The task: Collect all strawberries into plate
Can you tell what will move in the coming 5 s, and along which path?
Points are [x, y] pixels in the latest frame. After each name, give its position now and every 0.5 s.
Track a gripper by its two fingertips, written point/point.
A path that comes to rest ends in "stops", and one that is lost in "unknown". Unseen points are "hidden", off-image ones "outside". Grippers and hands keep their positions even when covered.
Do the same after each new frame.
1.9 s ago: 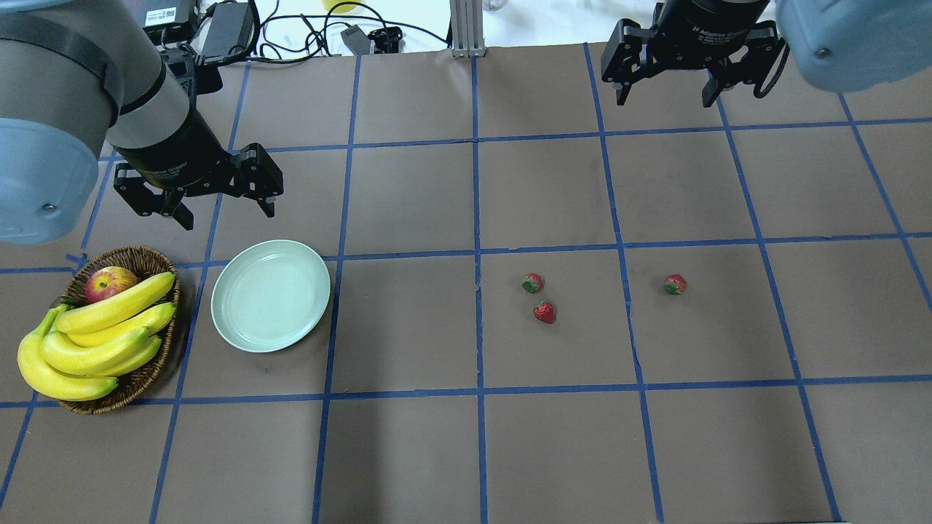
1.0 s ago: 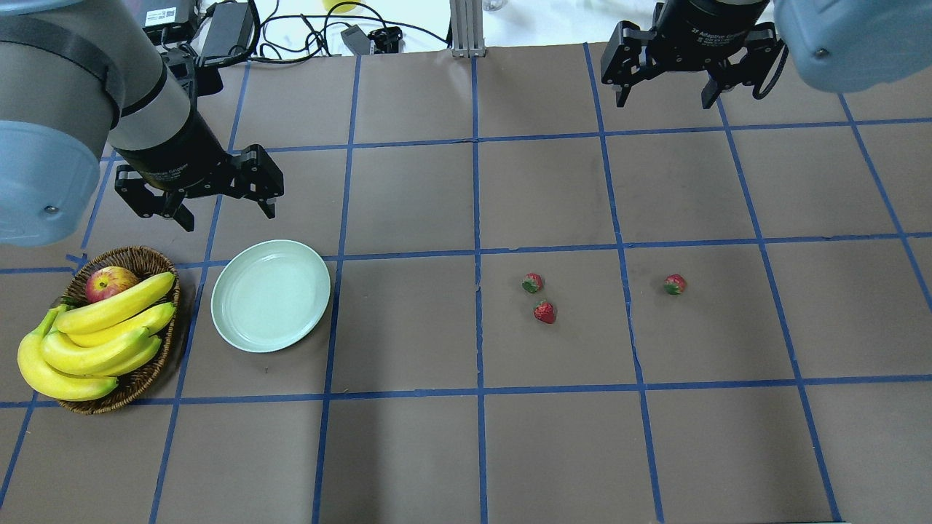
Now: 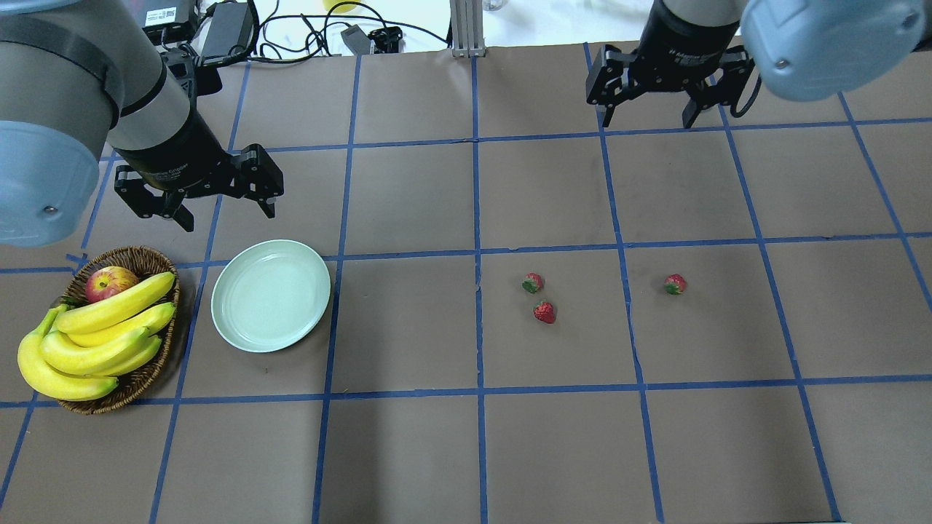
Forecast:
red strawberry: [533, 282] [533, 282] [533, 282] [532, 282] [527, 281] [498, 269] [464, 279] [428, 296] [421, 300] stops
robot's left gripper: [196, 226]/[270, 213] [197, 228]/[270, 215] [197, 227]/[270, 213] [199, 226]/[272, 212] [197, 226]/[271, 212] [197, 225]/[271, 211] [196, 225]/[270, 211] [192, 222]/[267, 207] [196, 217]/[269, 203] [285, 229]/[344, 214] [313, 233]/[369, 221]
robot's right gripper: [604, 122]/[678, 124] [520, 200]/[581, 199] [510, 280]/[563, 278] [507, 289]/[556, 290] [518, 287]/[541, 288] [500, 275]/[518, 276] [430, 288]/[448, 289] [403, 300]/[429, 302] [447, 277]/[501, 278] [513, 304]/[566, 304] [524, 312]/[564, 313]

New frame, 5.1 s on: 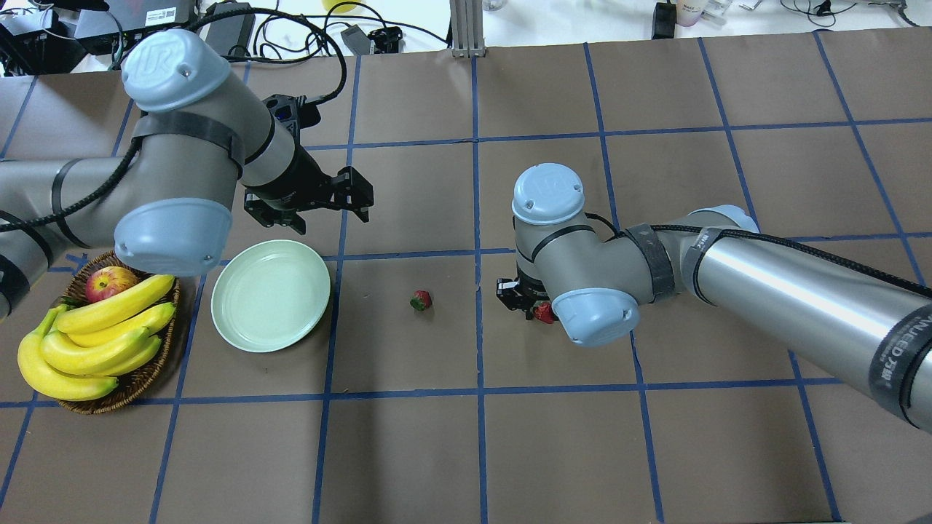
red strawberry: [421, 300] [421, 300] hidden [421, 300] [421, 300] [421, 300] [421, 300] [421, 303] [422, 299] [418, 282] [357, 239]
red strawberry: [543, 310] [520, 311] [450, 313] [428, 320] [450, 322] stops
red strawberry: hidden [674, 284] hidden hidden [674, 284] [674, 284] [674, 284] [674, 284] [666, 280] [612, 278] [510, 289]
robot's left gripper: [308, 229]/[365, 217] [272, 215]/[335, 204] [273, 222]/[336, 211] [278, 235]/[340, 225] [304, 243]/[364, 232] [370, 269]/[423, 261] [392, 300]/[442, 296] [398, 309]/[447, 307] [410, 308]/[445, 306] [417, 293]/[435, 292] [356, 238]/[375, 236]
robot's right gripper: [528, 313]/[559, 314] [514, 315]/[533, 316] [430, 311]/[449, 315] [418, 303]/[458, 310] [539, 260]/[593, 268] [629, 262]/[685, 264] [638, 277]/[687, 278] [654, 287]/[697, 285] [664, 284]/[683, 284] [600, 280]/[618, 281] [492, 290]/[508, 293]

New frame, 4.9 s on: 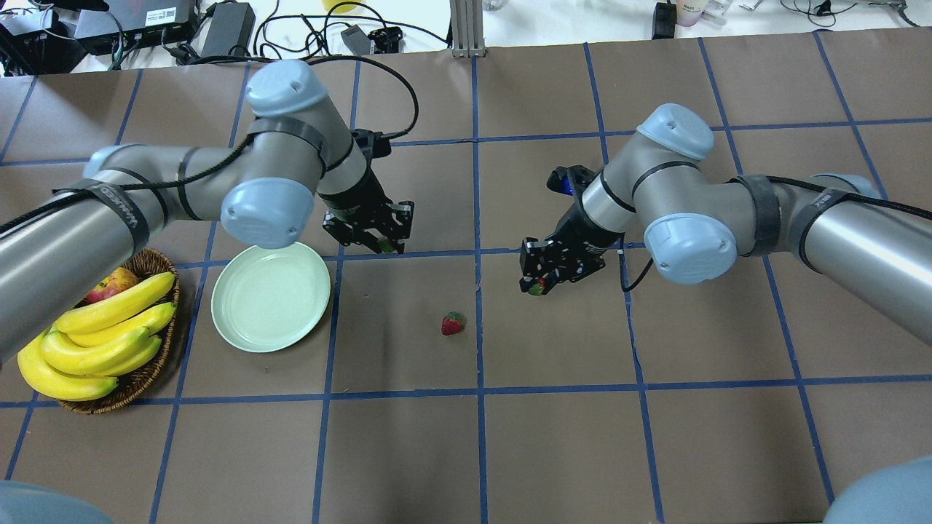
red strawberry: [383, 243] [296, 230] [287, 267] [300, 301] [305, 313] stops
red strawberry: [537, 285] [445, 298] [419, 302] [416, 291] [417, 287] [418, 287] [418, 287] [419, 287] [415, 266] [356, 237] [330, 252]
robot's left gripper: [383, 253]/[401, 251] [295, 231]/[313, 229] [284, 281]/[302, 279] [265, 281]/[311, 276] [305, 262]/[357, 254] [392, 269]/[440, 247] [405, 310]/[448, 285] [410, 306]/[438, 290] [415, 281]/[429, 273] [356, 249]/[371, 242] [287, 266]/[302, 262]
robot's right gripper: [523, 286]/[540, 289] [428, 297]/[446, 300] [405, 303]/[430, 307] [416, 279]/[469, 288] [517, 206]/[584, 216] [585, 129]/[667, 133] [606, 115]/[684, 104] [609, 98]/[689, 93] [606, 88]/[686, 92] [603, 90]/[683, 95] [601, 94]/[680, 99]

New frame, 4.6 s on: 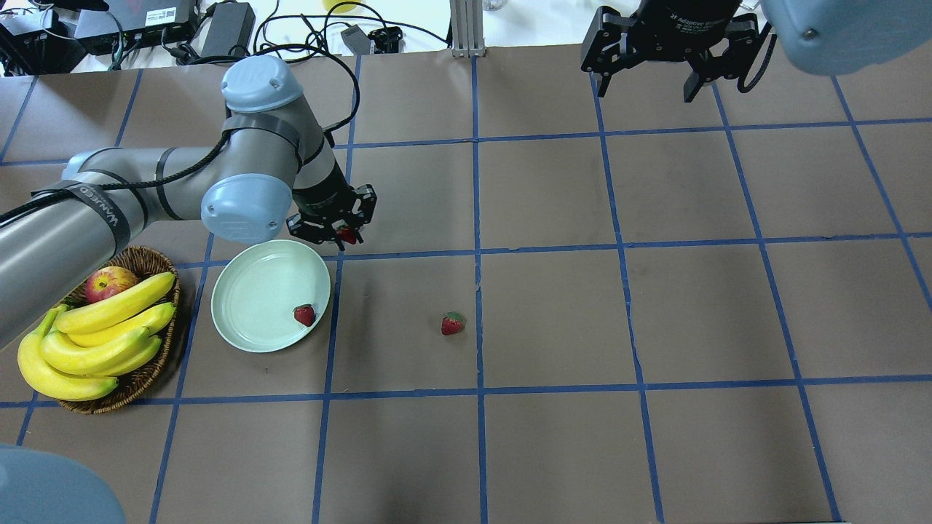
red strawberry: [451, 323] [451, 323] [451, 323] [451, 323] [451, 323] [451, 323] [450, 326] [450, 321] [444, 298] [357, 241] [279, 241]
red strawberry: [347, 233] [327, 256] [308, 278] [298, 290] [298, 290] hidden hidden hidden hidden [301, 290] [301, 290]
robot's left gripper: [344, 247]/[359, 241] [281, 272]/[297, 268] [257, 290]/[291, 281] [296, 266]/[351, 259] [384, 285]/[441, 287] [418, 311]/[471, 326] [424, 319]/[472, 338] [436, 319]/[467, 331] [439, 299]/[456, 305] [355, 237]/[373, 241] [262, 237]/[279, 239]

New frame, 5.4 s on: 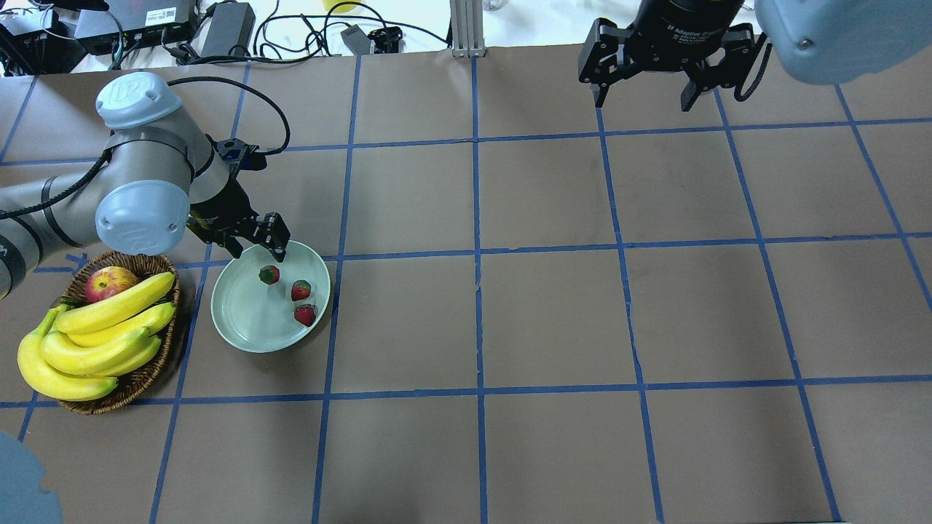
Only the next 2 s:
red strawberry: [269, 274] [275, 286] [280, 297] stops
robot's left gripper: [245, 255]/[279, 257] [212, 223]/[268, 221] [189, 187]/[258, 182] [209, 176]/[284, 175] [216, 171]/[294, 171]

